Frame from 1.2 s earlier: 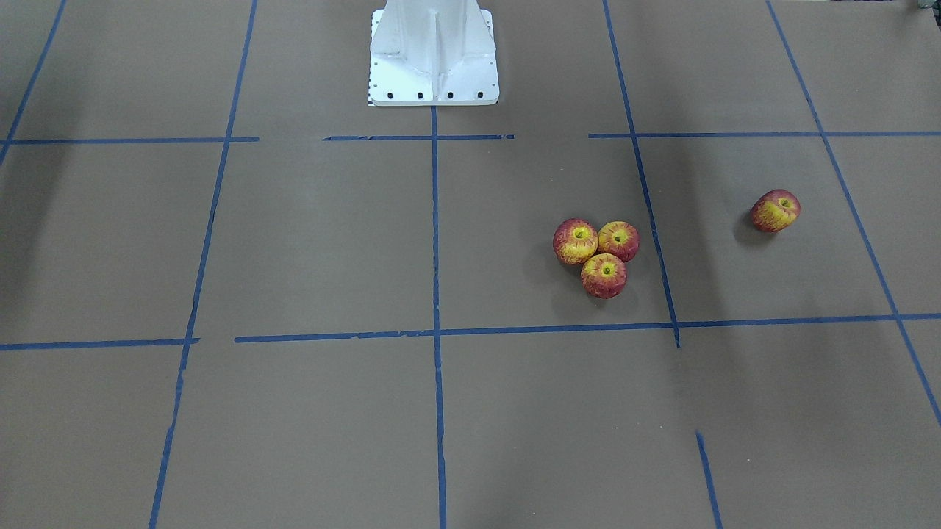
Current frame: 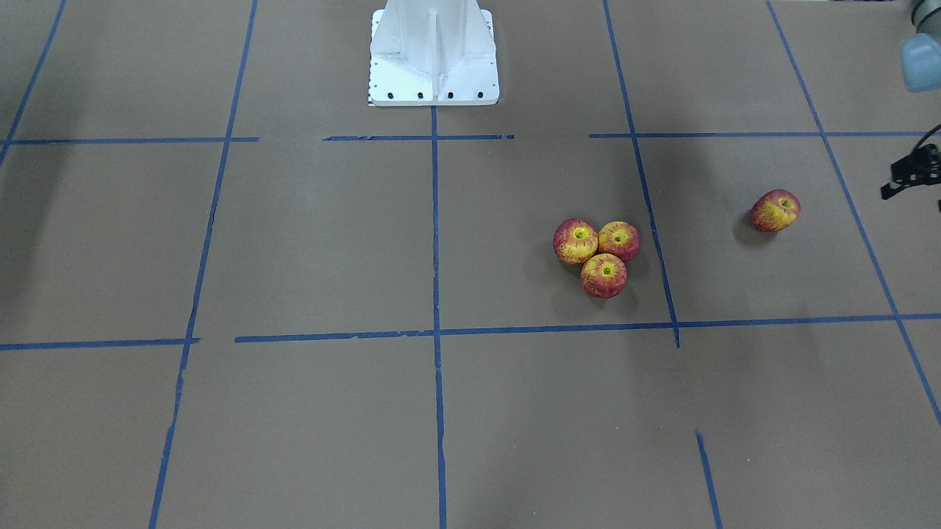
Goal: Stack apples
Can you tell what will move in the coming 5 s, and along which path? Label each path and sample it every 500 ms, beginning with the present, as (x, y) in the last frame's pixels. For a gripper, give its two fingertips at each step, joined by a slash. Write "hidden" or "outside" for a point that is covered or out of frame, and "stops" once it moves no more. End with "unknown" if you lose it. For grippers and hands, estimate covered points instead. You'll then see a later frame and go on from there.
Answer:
red-yellow apple: (775, 212) (775, 212) (775, 212) (773, 211) (771, 210) (763, 202) (755, 193) (740, 184) (672, 177) (638, 204) (608, 229)
robot's left gripper: outside/(888, 194) (856, 215)/(806, 202) (823, 216)/(776, 204) (812, 217)/(766, 204) (801, 218)/(756, 205) (794, 220)/(751, 206) (773, 217)/(744, 206) (745, 198)/(717, 184) (675, 199)/(648, 184) (633, 238)/(602, 226) (613, 249)/(581, 238)

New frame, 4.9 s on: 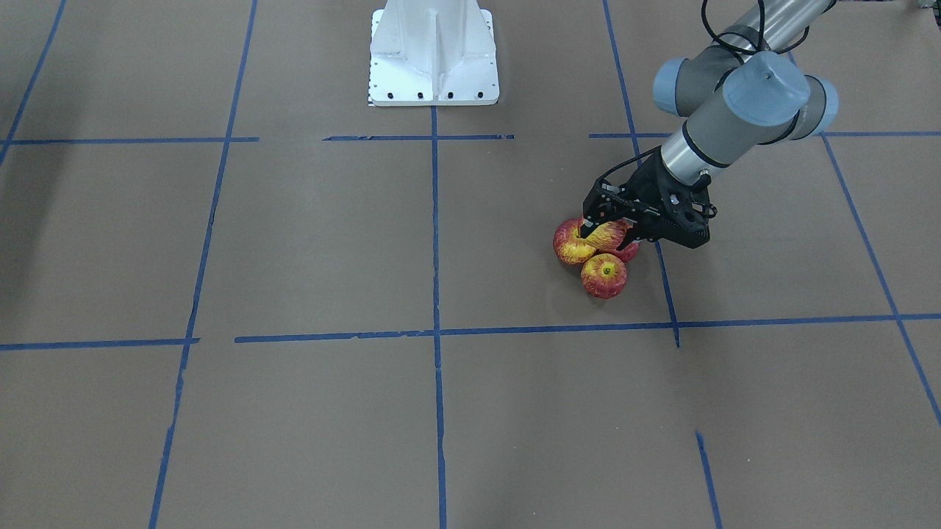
robot's left gripper: (613, 249)/(582, 238) (613, 252)/(581, 242) (622, 252)/(591, 243) (622, 252)/(588, 241) (631, 251)/(584, 236) (695, 241)/(646, 224) (858, 216)/(803, 200) outside outside outside outside

